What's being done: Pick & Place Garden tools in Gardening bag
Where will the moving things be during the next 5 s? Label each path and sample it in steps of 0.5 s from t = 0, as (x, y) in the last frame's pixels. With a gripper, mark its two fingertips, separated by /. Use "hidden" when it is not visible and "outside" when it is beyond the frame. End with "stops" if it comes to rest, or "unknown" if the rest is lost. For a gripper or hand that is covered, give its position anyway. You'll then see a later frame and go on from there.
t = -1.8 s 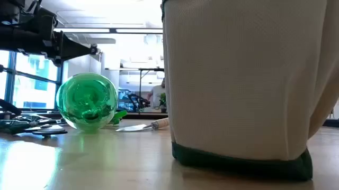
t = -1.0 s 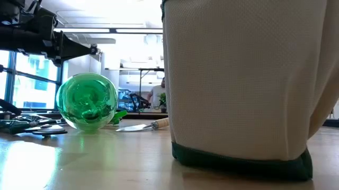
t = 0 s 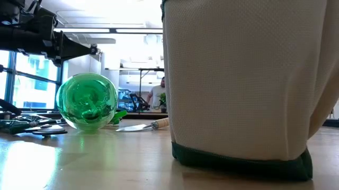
robot's left gripper: (91, 53)/(91, 53) (91, 53)/(91, 53) (91, 52)/(91, 52) (91, 52)/(91, 52) (91, 52)/(91, 52) (91, 42)/(91, 39) (96, 43)/(95, 37) (96, 26)/(90, 22) (97, 48)/(85, 48) (97, 86)/(79, 86) (103, 92)/(83, 92)
robot's right gripper: (268, 59)/(268, 59) (268, 59)/(268, 59) (268, 59)/(268, 59) (274, 47)/(274, 47) (274, 23)/(273, 23) (270, 21)/(261, 33) outside/(257, 9) (242, 13)/(238, 24) (242, 12)/(237, 24) (243, 11)/(236, 25) (243, 16)/(236, 29)

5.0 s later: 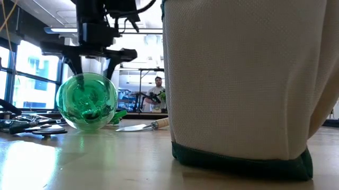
green spray bottle: (89, 102) (95, 102) (98, 103) (101, 103) (108, 101) (118, 87) (131, 54) (139, 17) hidden hidden hidden
wooden-handled trowel: (149, 125) (149, 125) (149, 125) (149, 125) (153, 125) (168, 123) (175, 122) (177, 122) stops
robot's left gripper: (103, 92)/(83, 92) (100, 99)/(77, 98) (103, 119)/(80, 118) (103, 130)/(82, 128) (108, 125)/(94, 126) (113, 83)/(104, 86) (134, 41)/(126, 47) (144, 9)/(136, 16) outside/(166, 0) outside outside
robot's right gripper: (243, 16)/(236, 29) (243, 21)/(236, 34) (243, 25)/(236, 38) (241, 27)/(236, 40) (240, 29)/(235, 41) (240, 29)/(235, 42) (241, 27)/(236, 41) (249, 10)/(238, 30) outside outside outside

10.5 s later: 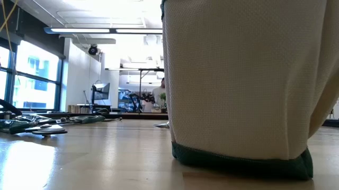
canvas gardening bag with green trim: (251, 82) (251, 82) (251, 82) (251, 82) (251, 82) (251, 82) (252, 82) (253, 82) (271, 75) (260, 73) (247, 74)
robot's left gripper: outside outside outside outside/(162, 5) (140, 19)/(135, 29) (124, 29)/(118, 38) (120, 32)/(113, 41) stops
robot's right gripper: outside outside outside outside outside outside outside (288, 5)/(286, 10) (284, 31)/(283, 35) (252, 26)/(253, 30) (250, 35)/(252, 38)

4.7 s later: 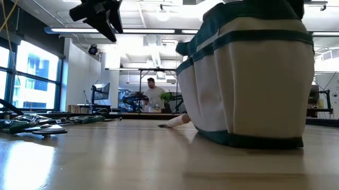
canvas gardening bag with green trim: (247, 74) (246, 74) (267, 77) (266, 78) (267, 78) (262, 79) (255, 81) stops
robot's left gripper: (121, 32)/(115, 40) (120, 35)/(114, 42) (119, 36)/(112, 42) stops
robot's right gripper: (250, 30)/(251, 33) (243, 25)/(245, 28) (252, 44)/(254, 46) (243, 53)/(245, 55) (245, 51)/(248, 53) (238, 55)/(241, 57) (237, 56)/(241, 58) (230, 59)/(236, 62) (214, 56)/(223, 61) (220, 58)/(227, 62) (210, 35)/(216, 39)

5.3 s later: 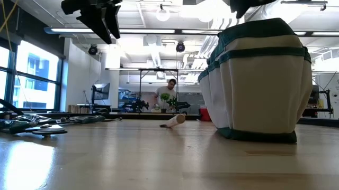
canvas gardening bag with green trim: (255, 81) (255, 81) (255, 81) (255, 81) (251, 82) (246, 83) (243, 84) stops
robot's right gripper: (230, 30)/(234, 33) (250, 25)/(253, 28) (261, 44)/(263, 45) (254, 48)/(254, 48) (243, 58)/(244, 58) (241, 62)/(241, 62) (239, 61)/(240, 61) (243, 58)/(243, 58) (225, 61)/(225, 61) (245, 46)/(245, 46) (233, 44)/(233, 44)

